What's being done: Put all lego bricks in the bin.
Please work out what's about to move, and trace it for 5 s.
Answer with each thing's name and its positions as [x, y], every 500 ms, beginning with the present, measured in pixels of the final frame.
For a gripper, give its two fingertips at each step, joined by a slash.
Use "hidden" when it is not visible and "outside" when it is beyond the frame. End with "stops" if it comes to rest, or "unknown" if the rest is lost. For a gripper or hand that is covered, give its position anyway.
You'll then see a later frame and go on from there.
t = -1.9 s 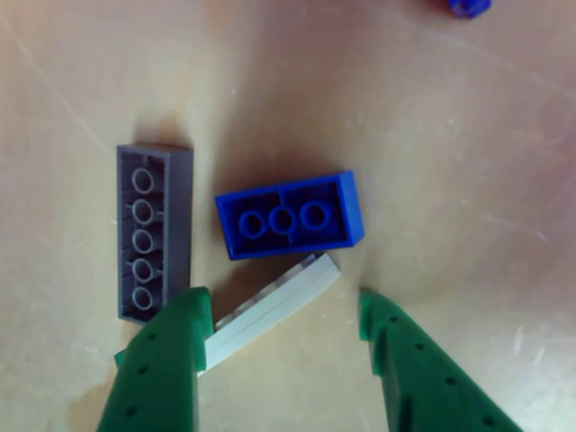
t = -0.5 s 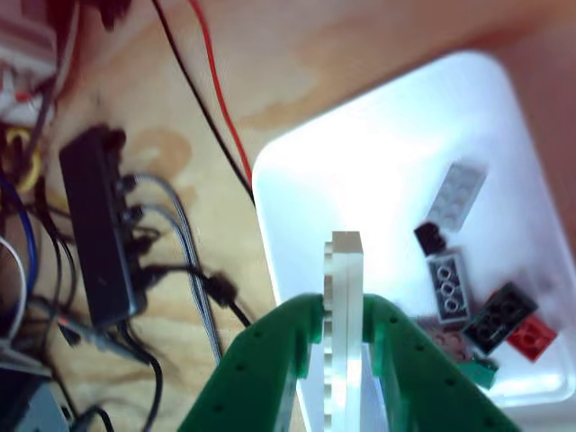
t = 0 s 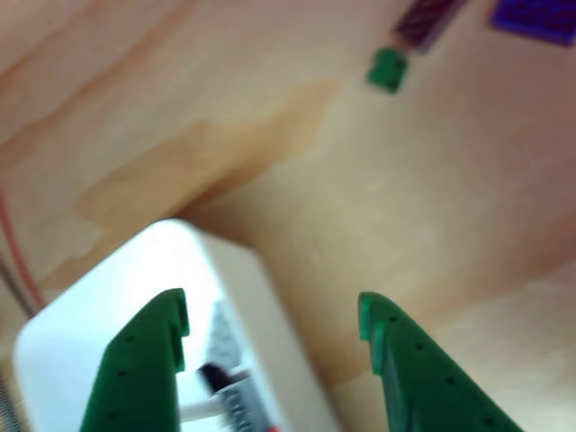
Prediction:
long white lego piece: [200, 416] hidden hidden hidden hidden hidden [231, 402] hidden hidden hidden hidden
small green lego brick: [387, 69] [215, 121] [264, 253] [322, 289] [337, 277] [328, 302] [292, 366] hidden hidden hidden hidden
long dark gray lego brick: [436, 11] [329, 68] [414, 190] [468, 211] [496, 194] [544, 227] hidden [418, 108] [274, 185] [284, 300] [325, 367]
blue 2x4 lego brick: [538, 16] [442, 146] [532, 320] [574, 353] [574, 308] hidden hidden [528, 131] [442, 166] [441, 258] [410, 250]
green two-finger gripper: [178, 290]/[364, 293] [202, 287]/[365, 293] [221, 288]/[365, 292] [264, 289]/[365, 293] [299, 291]/[366, 293] [262, 292]/[367, 294] [152, 293]/[364, 294] [155, 292]/[364, 294] [177, 291]/[364, 294] [201, 290]/[364, 294] [285, 290]/[366, 293]

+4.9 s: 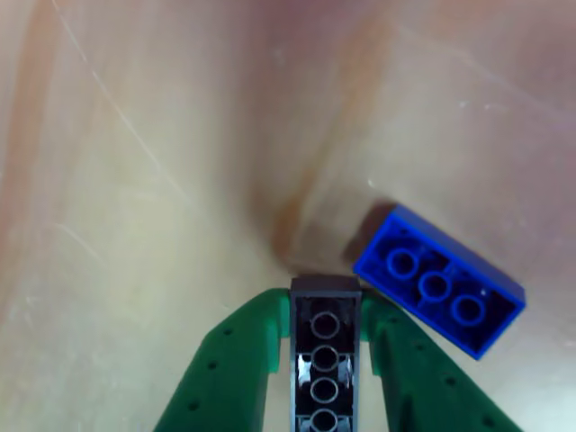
long white lego piece: hidden hidden [445, 266] [330, 249] hidden hidden hidden hidden hidden [248, 356] hidden
small green lego brick: hidden hidden [524, 210] [419, 172] hidden hidden hidden [277, 380] [285, 331] [293, 282] hidden
long dark gray lego brick: [325, 367] [326, 367] [326, 369] [327, 371] hidden hidden hidden [288, 421] [299, 391] [311, 362] hidden
blue 2x4 lego brick: [439, 281] [292, 126] hidden hidden [141, 41] [229, 48] [376, 60] [523, 71] hidden hidden hidden
red 2x2 lego brick: hidden hidden hidden hidden [428, 117] [406, 158] [370, 226] [334, 294] [319, 293] [311, 277] hidden
green two-finger gripper: [284, 290]/[365, 293] [285, 289]/[367, 293] [285, 291]/[366, 295] [255, 288]/[363, 293] [222, 288]/[364, 293] [225, 289]/[365, 294] [253, 290]/[366, 294] [280, 291]/[367, 294] [200, 295]/[366, 294] [127, 298]/[365, 294] [193, 295]/[366, 293]

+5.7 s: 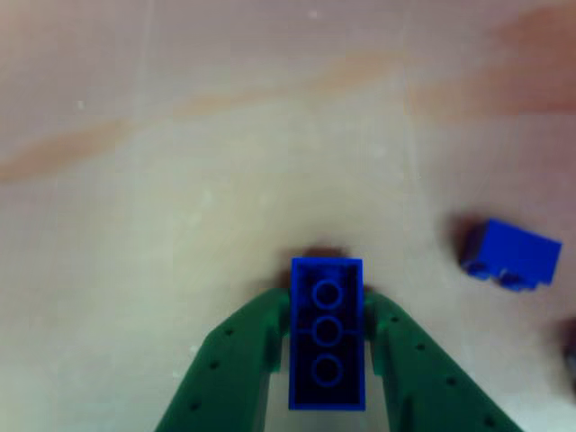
long white lego piece: hidden [212, 307] [184, 287] hidden hidden hidden hidden hidden hidden hidden hidden
small green lego brick: hidden [272, 230] [253, 193] hidden hidden hidden hidden hidden hidden hidden hidden
long dark gray lego brick: hidden [290, 315] [283, 280] hidden hidden hidden hidden hidden hidden hidden hidden
blue 2x4 lego brick: [327, 334] [327, 335] [125, 324] hidden hidden hidden hidden hidden hidden hidden hidden
red 2x2 lego brick: hidden [294, 217] [289, 175] hidden hidden hidden hidden hidden hidden hidden hidden
small blue lego brick: [511, 255] hidden hidden [217, 18] [51, 217] [213, 102] [283, 190] [278, 176] [298, 228] [326, 318] [327, 319]
light gray 2x2 lego brick: [574, 358] hidden hidden [320, 95] [141, 301] [226, 176] [394, 161] hidden hidden hidden hidden
green two-finger gripper: [284, 290]/[368, 293] [285, 291]/[367, 294] [93, 303]/[364, 293] [219, 286]/[365, 293] [230, 285]/[365, 293] [209, 286]/[365, 293] [282, 291]/[366, 293] [248, 290]/[364, 293] [233, 289]/[366, 293] [284, 290]/[368, 292] [284, 290]/[369, 294]

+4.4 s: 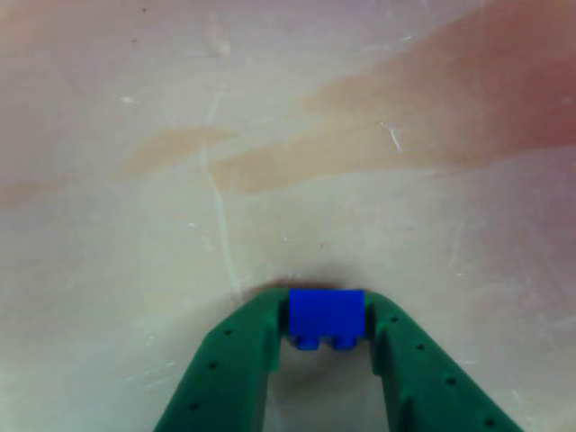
small green lego brick: hidden hidden [251, 220] [173, 429] hidden hidden hidden hidden hidden hidden hidden
light gray 2x2 lego brick: hidden hidden hidden hidden hidden [258, 167] [308, 244] [208, 239] [249, 242] hidden hidden
green two-finger gripper: [284, 290]/[368, 292] [284, 290]/[369, 294] [258, 291]/[367, 294] [154, 292]/[365, 293] [168, 290]/[365, 293] [182, 289]/[365, 293] [193, 288]/[364, 293] [295, 290]/[364, 293] [289, 289]/[365, 293] [326, 296]/[364, 296] [336, 299]/[364, 297]

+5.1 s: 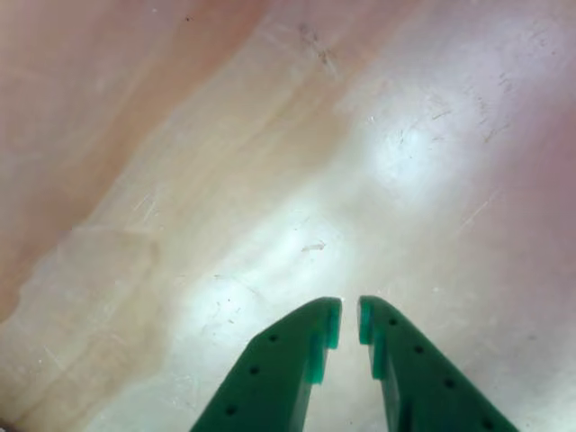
long white lego piece: hidden hidden hidden hidden hidden hidden hidden [220, 231] [214, 266] hidden hidden
small green lego brick: hidden hidden hidden hidden hidden hidden hidden [298, 145] [283, 179] hidden hidden
long dark gray lego brick: hidden hidden hidden hidden hidden hidden hidden [317, 212] [307, 244] hidden hidden
blue 2x4 lego brick: hidden hidden hidden hidden hidden hidden hidden [156, 255] [157, 293] hidden hidden
red 2x2 lego brick: hidden hidden hidden hidden hidden hidden hidden [341, 125] [319, 159] hidden hidden
small blue lego brick: hidden hidden hidden hidden hidden hidden hidden [375, 310] [368, 342] hidden hidden
light gray 2x2 lego brick: hidden hidden hidden [319, 199] [321, 368] [323, 343] [325, 318] [328, 312] [335, 369] hidden hidden
green two-finger gripper: [337, 299]/[364, 297] [298, 295]/[364, 296] [259, 291]/[364, 295] [224, 288]/[364, 294] [206, 287]/[364, 293] [234, 289]/[365, 293] [263, 290]/[366, 294] [253, 292]/[366, 294] [164, 298]/[364, 294] [333, 297]/[364, 296] [319, 296]/[364, 297]

